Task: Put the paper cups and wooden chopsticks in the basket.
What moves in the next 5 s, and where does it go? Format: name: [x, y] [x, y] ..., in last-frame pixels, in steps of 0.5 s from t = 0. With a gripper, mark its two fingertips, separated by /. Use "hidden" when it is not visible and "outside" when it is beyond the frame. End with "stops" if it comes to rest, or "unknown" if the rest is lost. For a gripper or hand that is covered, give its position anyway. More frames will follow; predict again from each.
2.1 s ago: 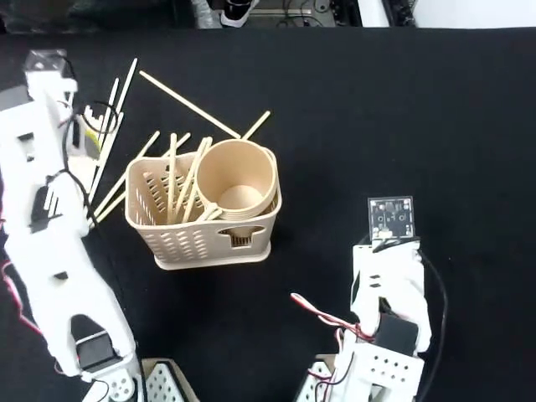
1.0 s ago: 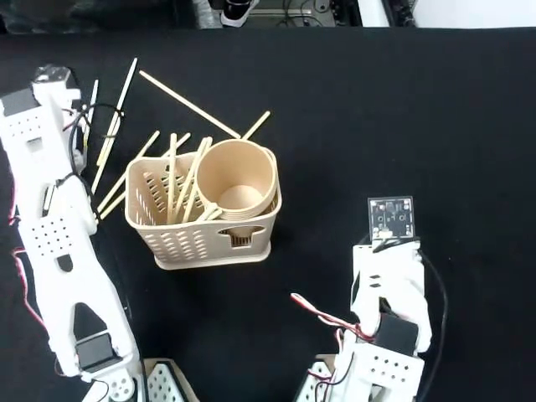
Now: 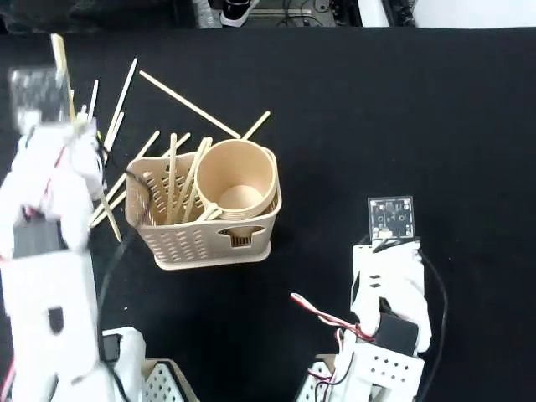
pair of wooden chopsticks: [85, 134] [90, 122] [102, 148] [163, 172] [181, 184] stops
wooden chopstick: hidden [61, 178] [61, 178] [61, 178] [61, 178] [63, 178] [67, 178] [54, 178] stops
wooden chopstick: [85, 137] [85, 137] [85, 137] [85, 137] [85, 137] [87, 137] [90, 137] [59, 127] hidden [73, 87] [95, 97]
wooden chopstick: [70, 170] [70, 170] [70, 170] [70, 170] [70, 170] [74, 169] [80, 168] [60, 159] hidden [76, 173] [93, 205]
left gripper: [72, 118]/[81, 116] [79, 116]/[93, 112] [95, 150]/[113, 144] [84, 147]/[128, 140] [43, 147]/[95, 143] [51, 149]/[84, 150] [76, 151]/[91, 152] [53, 131]/[62, 131] [43, 108]/[52, 107] [76, 105]/[89, 103] [100, 121]/[116, 117]

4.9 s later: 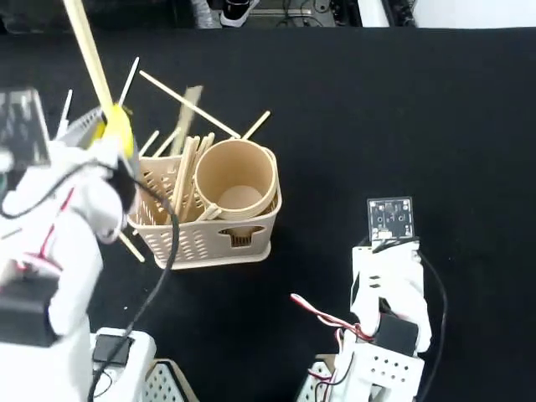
wooden chopstick: [118, 111] [118, 111] [118, 111] [118, 111] [118, 111] [118, 111] [83, 100] stops
wooden chopstick: [101, 173] [98, 173] [98, 173] [98, 173] [98, 173] [98, 173] [25, 155] hidden [100, 78] [109, 128] [117, 177]
wooden chopstick: [102, 92] [102, 136] [185, 211] [192, 220] stops
wooden chopstick: [96, 206] [85, 203] [85, 203] [85, 203] [85, 203] [85, 203] [44, 193] [21, 142] [138, 131] [157, 161] [176, 191]
left gripper: [100, 107]/[116, 105] [103, 159]/[129, 153] [95, 165]/[148, 153] [40, 186]/[87, 166] [24, 189]/[62, 178] [52, 197]/[85, 193] [29, 173]/[39, 170] [2, 134]/[15, 123] [131, 127]/[146, 122] [92, 134]/[114, 128] [52, 141]/[83, 133]

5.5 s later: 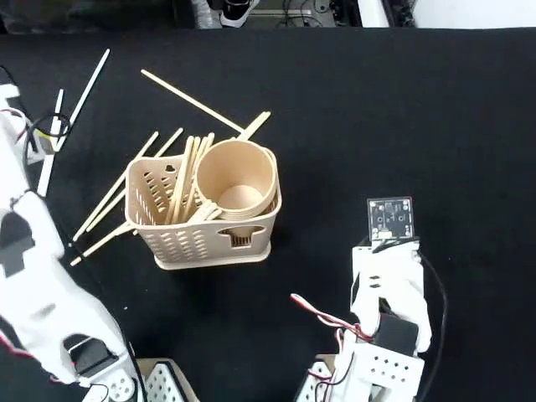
wooden chopstick: [83, 100] [83, 100] [86, 100] [86, 100] [86, 100] [86, 100] [86, 100] [86, 100] [86, 100] [65, 103] [47, 109]
wooden chopstick: [45, 185] [45, 185] [50, 184] [39, 180] hidden [78, 134] [159, 169] [184, 183] stops
left gripper: [13, 148]/[51, 138] [25, 153]/[59, 148] [49, 152]/[58, 152] [28, 135]/[37, 133] [25, 118]/[39, 114] [54, 118]/[78, 112] [105, 127]/[140, 124] [22, 126]/[62, 116] [28, 128]/[64, 119] [48, 130]/[64, 126] [44, 130]/[54, 127]

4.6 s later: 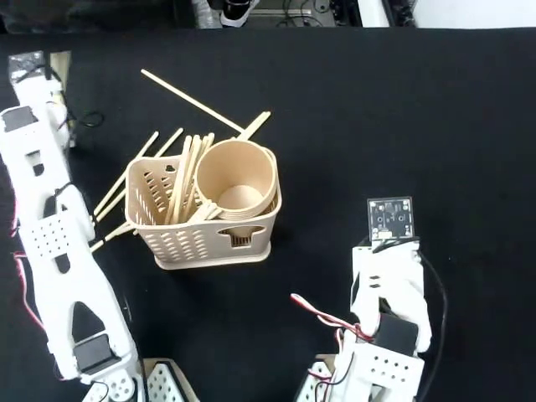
wooden chopstick: [60, 104] [47, 109] [46, 111] [48, 112] [47, 117] [46, 118] [46, 118] [47, 118] [36, 121] hidden hidden
wooden chopstick: hidden hidden [53, 160] [53, 160] [49, 163] [47, 167] [54, 165] [56, 164] [57, 172] [50, 173] [42, 175]
left gripper: [53, 131]/[64, 128] [38, 126]/[48, 123] [14, 116]/[34, 109] [39, 137]/[61, 131] [35, 120]/[46, 117] [12, 138]/[30, 131] [14, 146]/[40, 136] [27, 143]/[51, 132] [35, 143]/[49, 137] [15, 138]/[23, 134] outside

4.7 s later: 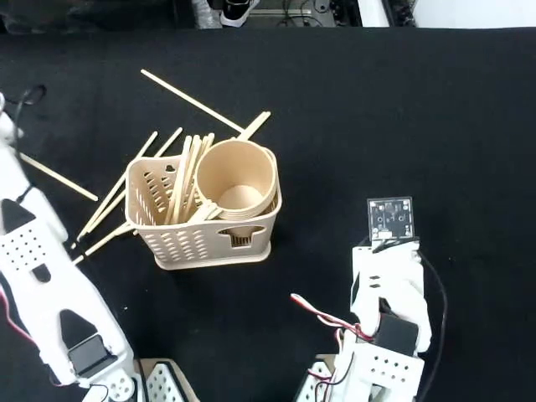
wooden chopstick: hidden hidden hidden [86, 67] [69, 94] [104, 123] [140, 153] [176, 183] stops
wooden chopstick: [45, 170] [39, 178] [29, 188] [29, 188] [29, 188] [29, 188] [29, 188] [29, 188] [29, 188] [29, 188] [23, 207]
left gripper: [0, 134]/[8, 130] outside outside [88, 91]/[102, 86] [93, 142]/[109, 137] [62, 154]/[79, 145] [31, 167]/[49, 153] [0, 180]/[19, 161] outside outside outside

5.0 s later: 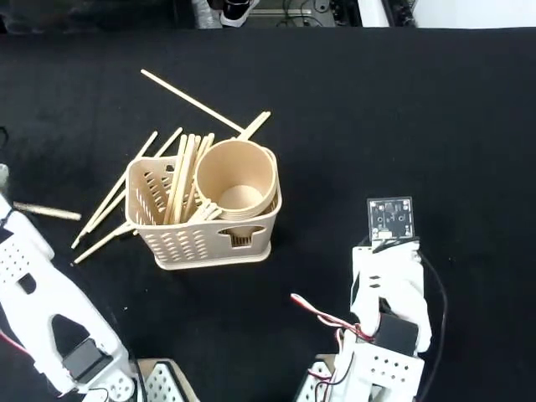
beige plastic basket: [204, 209] [204, 209] [204, 209] [204, 209] [204, 209] [204, 209] [204, 209] [226, 209] [253, 208] [276, 207] [276, 207]
stack of paper cups: [236, 183] [236, 183] [236, 183] [236, 183] [236, 183] [236, 183] [236, 183] [260, 182] [289, 180] [312, 179] [312, 179]
pair of wooden chopsticks: [181, 184] [181, 184] [181, 184] [181, 184] [181, 184] [181, 184] [181, 184] [203, 183] [230, 181] [252, 180] [252, 180]
wooden chopstick: [176, 183] [176, 183] [176, 183] [176, 183] [176, 183] [176, 183] [176, 183] [198, 182] [226, 180] [249, 179] [249, 179]
wooden chopstick: [126, 227] [126, 227] [126, 227] [126, 227] [126, 227] [126, 227] [126, 227] [133, 229] [143, 230] [151, 232] [151, 232]
wooden chopstick: [23, 207] [2, 194] [48, 179] [94, 164] [134, 155] [152, 168] [169, 182] [193, 183] [219, 181] [240, 179] [240, 179]
wooden chopstick: [184, 183] [184, 183] [184, 183] [184, 183] [184, 183] [184, 183] [184, 183] [206, 182] [234, 181] [255, 180] [255, 180]
wooden chopstick: [192, 220] [192, 220] [192, 220] [192, 220] [192, 220] [192, 220] [192, 220] [215, 219] [244, 218] [267, 217] [267, 217]
wooden chopstick: [195, 220] [195, 220] [195, 220] [195, 220] [195, 220] [195, 220] [195, 220] [219, 219] [249, 218] [273, 217] [273, 217]
left gripper: outside outside outside outside [112, 143]/[133, 141] [95, 153]/[123, 151] [79, 163]/[113, 161] [91, 165]/[125, 166] [110, 165]/[144, 170] [126, 162]/[161, 171] [133, 150]/[165, 158]
right gripper: [381, 261]/[391, 261] [380, 261]/[390, 261] [376, 263]/[386, 262] [372, 265]/[381, 263] stops

